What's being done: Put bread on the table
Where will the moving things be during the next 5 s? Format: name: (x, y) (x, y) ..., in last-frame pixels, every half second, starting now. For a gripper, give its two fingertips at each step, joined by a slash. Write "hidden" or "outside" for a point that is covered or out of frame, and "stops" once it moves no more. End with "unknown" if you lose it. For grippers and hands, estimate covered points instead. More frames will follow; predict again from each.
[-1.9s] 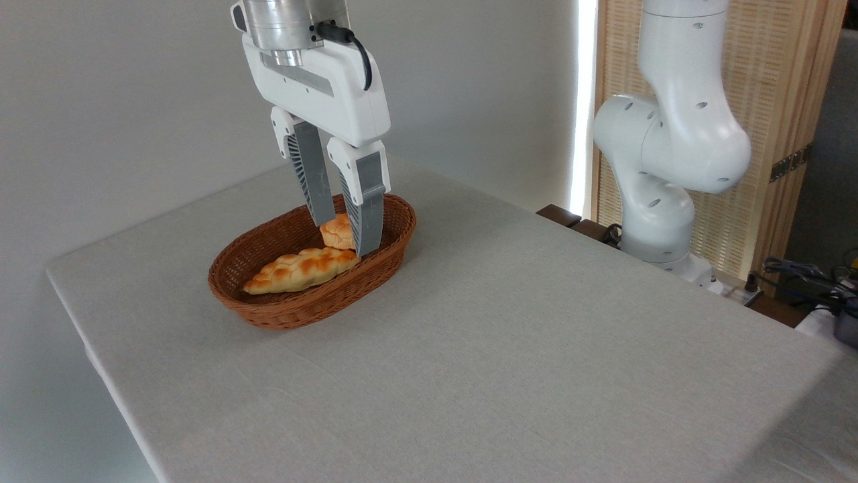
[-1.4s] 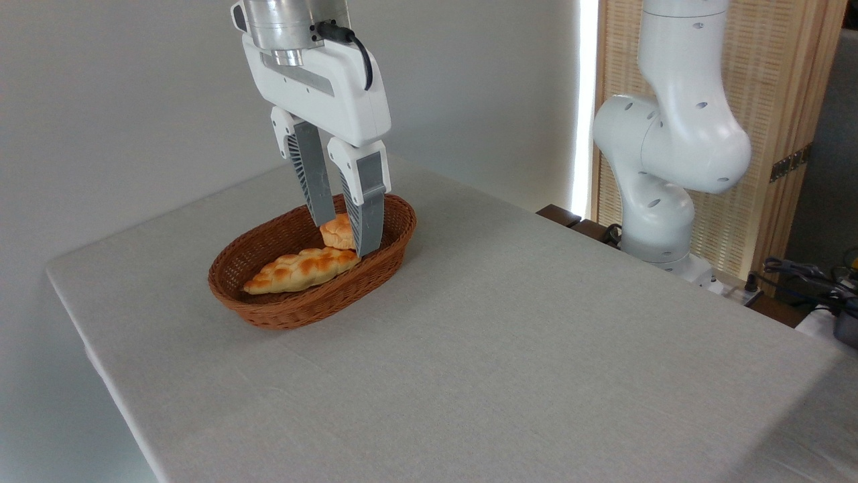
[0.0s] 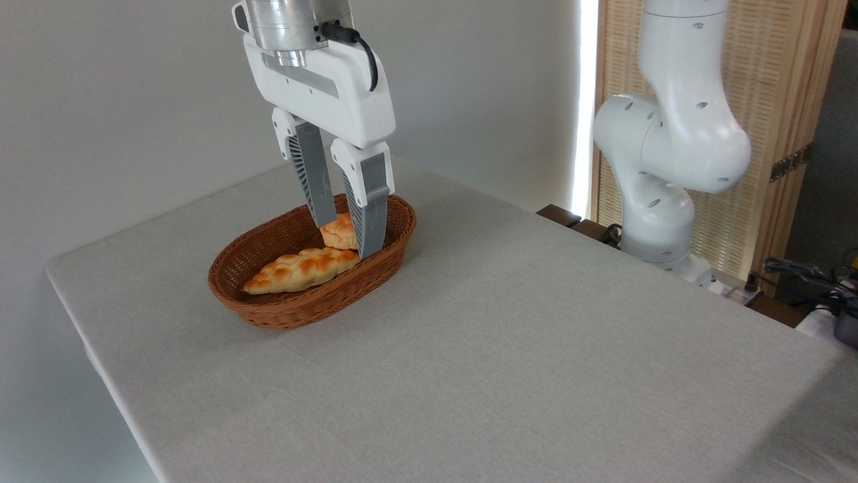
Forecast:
round golden bread roll: (346, 231) (346, 231) (346, 231) (346, 231) (346, 231) (349, 231) (355, 232) (357, 233) (356, 231) (351, 260) (374, 358)
robot gripper: (370, 255)/(326, 223) (353, 243)/(312, 211) (292, 236)/(265, 200) (317, 235)/(295, 206) (335, 234)/(316, 209) (346, 242)/(327, 217) (354, 253)/(337, 230) (353, 248)/(339, 231) (351, 245)/(337, 227) (345, 273)/(329, 252) (369, 375)/(348, 353)

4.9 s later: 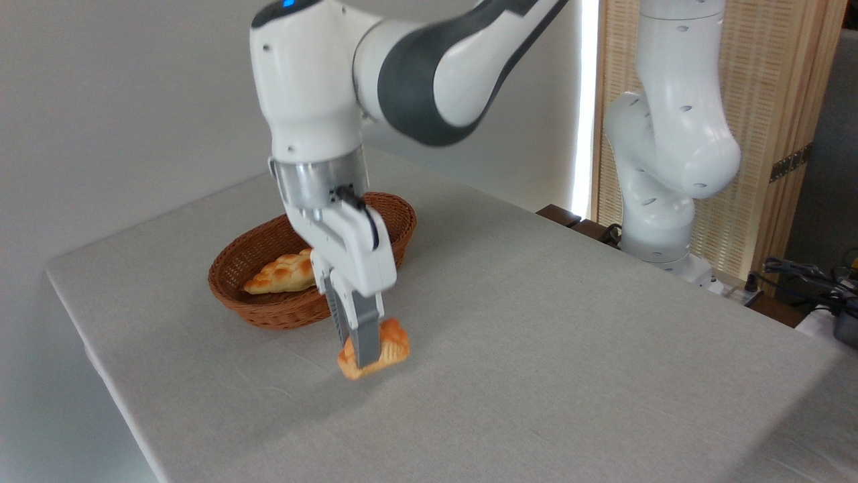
round golden bread roll: (374, 349) (373, 397) stops
robot gripper: (367, 365)/(349, 343) (374, 417)/(347, 389) (370, 417)/(342, 388) (374, 423)/(339, 384) (372, 423)/(338, 384) (370, 423)/(336, 384) (369, 423)/(335, 384) (365, 421)/(331, 382) (355, 382)/(316, 346) (353, 309)/(308, 274) (358, 273)/(312, 239)

